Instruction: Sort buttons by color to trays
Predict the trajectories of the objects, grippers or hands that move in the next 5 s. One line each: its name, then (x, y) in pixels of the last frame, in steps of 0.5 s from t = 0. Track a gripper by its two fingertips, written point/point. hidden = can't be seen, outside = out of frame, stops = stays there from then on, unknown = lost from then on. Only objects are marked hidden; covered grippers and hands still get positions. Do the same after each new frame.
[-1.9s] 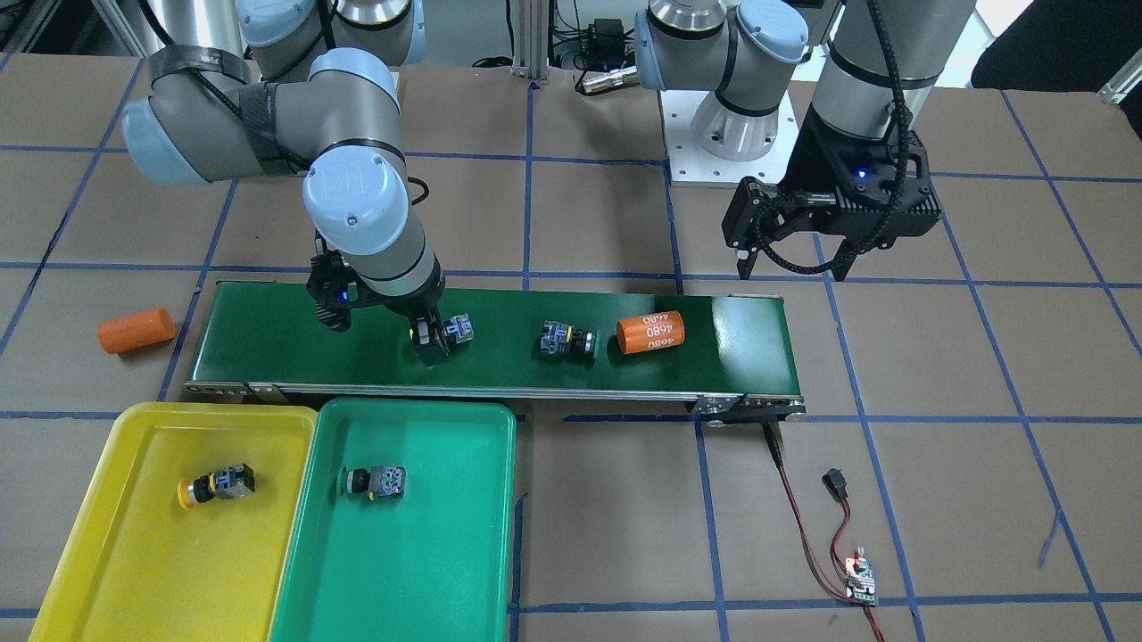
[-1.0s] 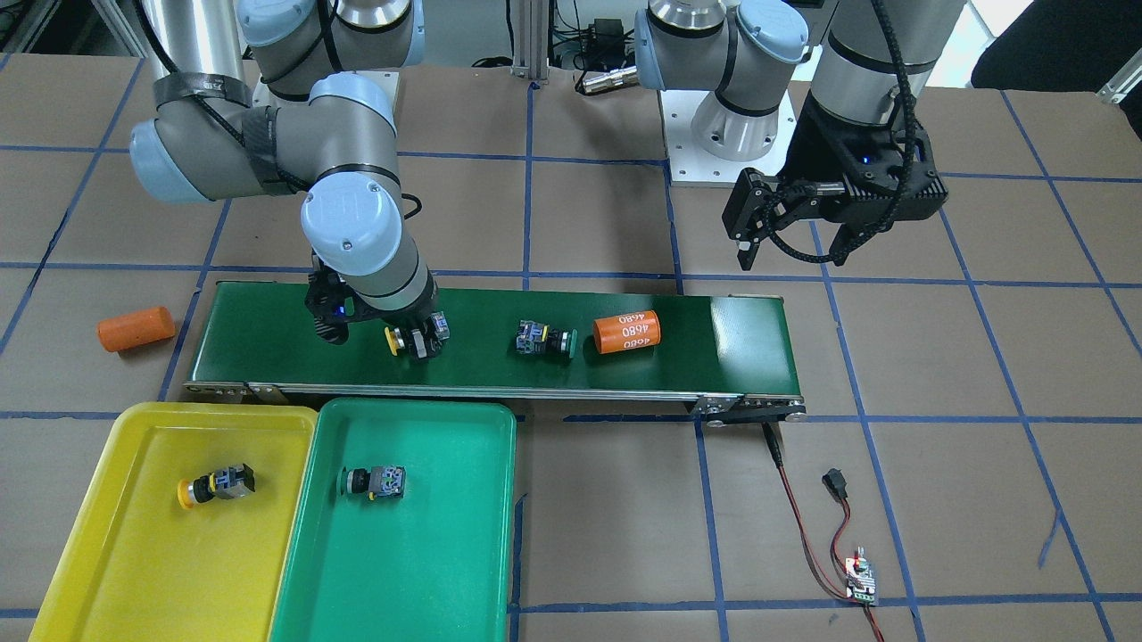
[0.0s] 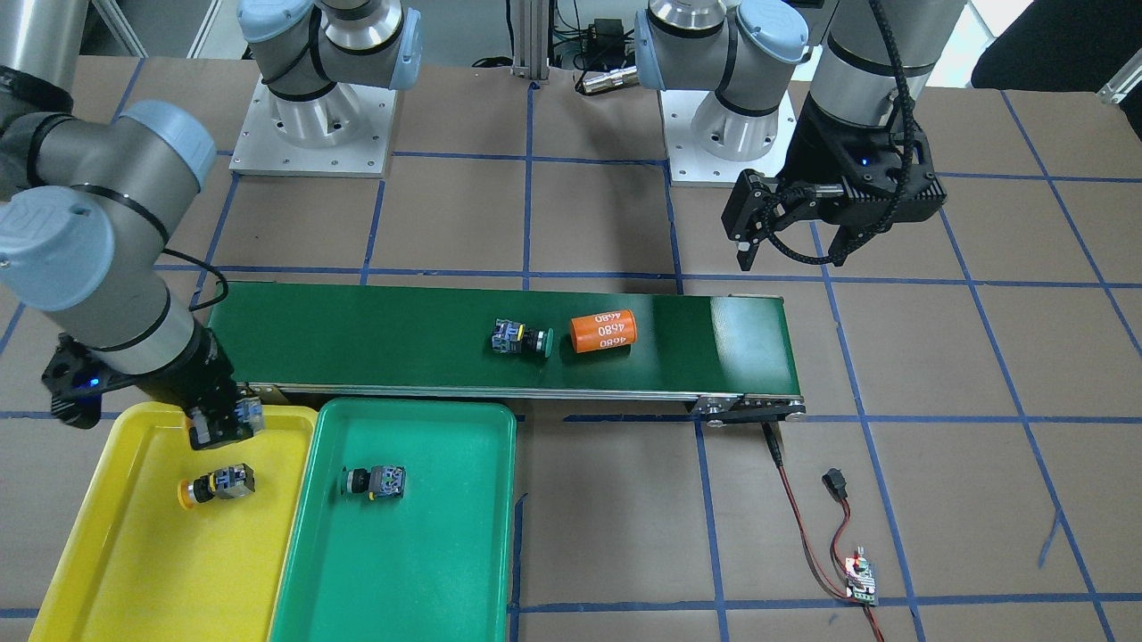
yellow-capped push button: (228, 419) (166, 487) (149, 501) (141, 506) stops
green-capped push button: (523, 339) (510, 337) (498, 337) (486, 337) (474, 337) (462, 337) (450, 336) (439, 335) (428, 335) (415, 339) (401, 347)
orange cylinder marked 4680: (603, 332) (590, 332) (579, 331) (568, 330) (556, 330) (544, 330) (532, 330) (520, 329) (509, 328) (497, 328) (485, 328)
robot's right gripper: (255, 426)/(253, 402) (195, 494)/(190, 472) (166, 497)/(157, 470) (169, 471)/(148, 413) (223, 327)/(206, 269) (314, 295)/(299, 237) (378, 339)/(371, 281) (400, 351)/(393, 292) (406, 355)/(399, 297) (408, 351)/(400, 296) (400, 354)/(397, 333)

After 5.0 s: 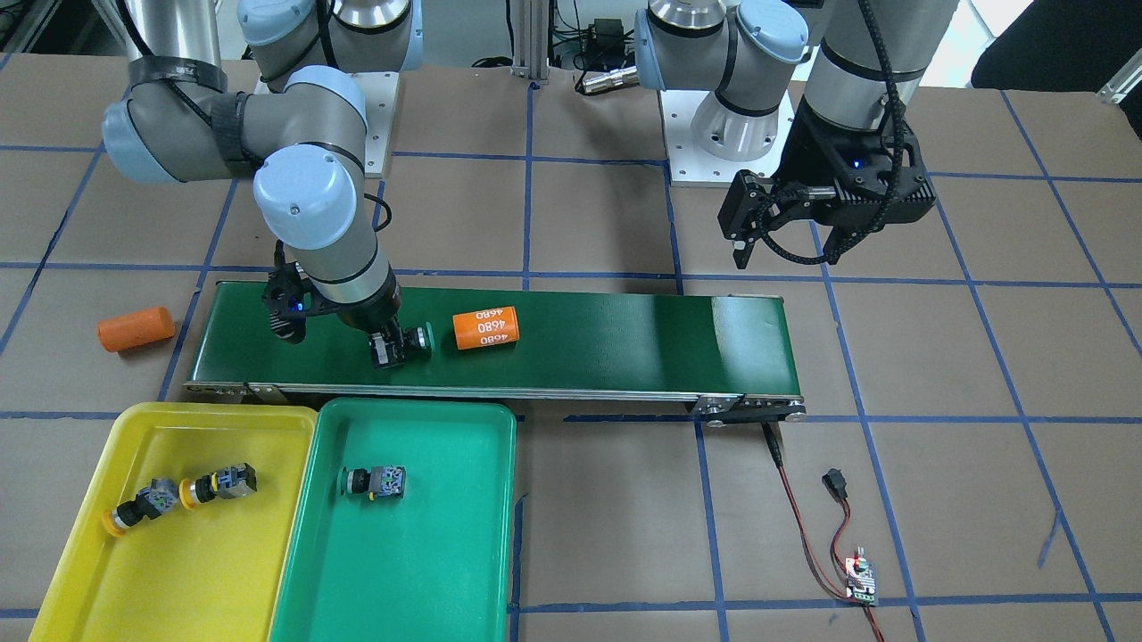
green-capped push button: (402, 344) (397, 403) (392, 462) (432, 501) (464, 521) stops
orange cylinder marked 4680: (485, 328) (473, 327) (461, 327) (449, 326) (438, 326) (426, 326) (414, 326) (403, 325) (391, 325) (379, 325) (367, 324)
robot's right gripper: (401, 353)/(398, 332) (368, 417)/(366, 395) (379, 485)/(375, 462) (402, 492)/(393, 451) (345, 452)/(323, 388) (284, 308)/(234, 256) (293, 232)/(217, 202) (306, 210)/(215, 210) (325, 207)/(236, 213) (327, 204)/(240, 211) (327, 192)/(240, 199)

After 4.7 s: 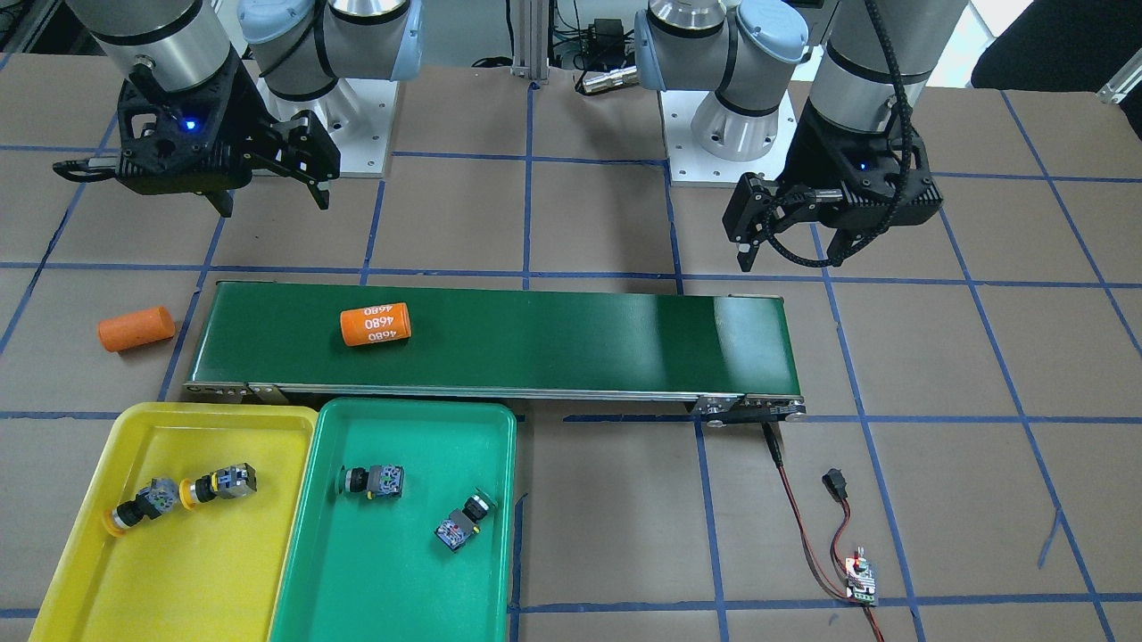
orange cylinder marked 4680: (375, 325) (362, 324) (349, 323) (336, 323) (323, 322) (309, 322) (296, 321) (283, 320) (271, 320) (259, 319) (246, 319)
robot's right gripper: (326, 201)/(239, 208) (326, 188)/(238, 194) (324, 185)/(236, 191) (323, 185)/(234, 191) (323, 184)/(234, 191) (322, 184)/(233, 191) (319, 191)/(228, 198) (319, 183)/(228, 189) (323, 169)/(234, 175) stops

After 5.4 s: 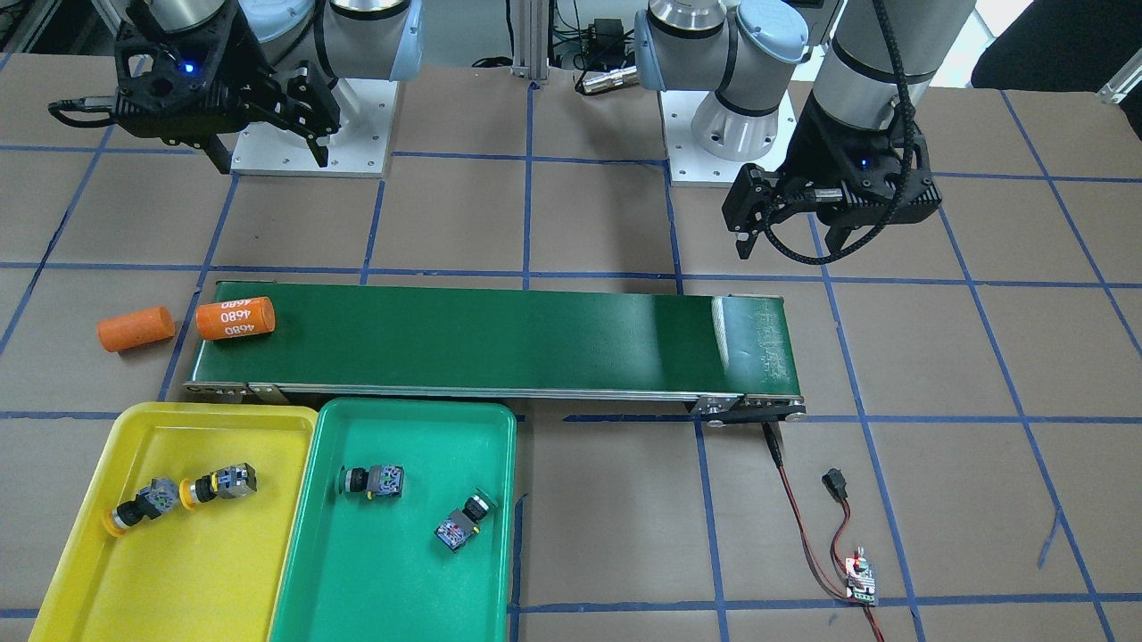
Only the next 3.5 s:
orange cylinder marked 4680: (235, 317) (223, 317) (210, 316) (175, 334) (139, 358) (131, 365) (122, 372) (121, 373)
robot's right gripper: (325, 161)/(237, 167) (325, 160)/(239, 160) (326, 160)/(239, 159) (325, 160)/(238, 159) (325, 160)/(238, 159) (325, 159)/(238, 158) (306, 160)/(217, 154) (305, 157)/(216, 151)

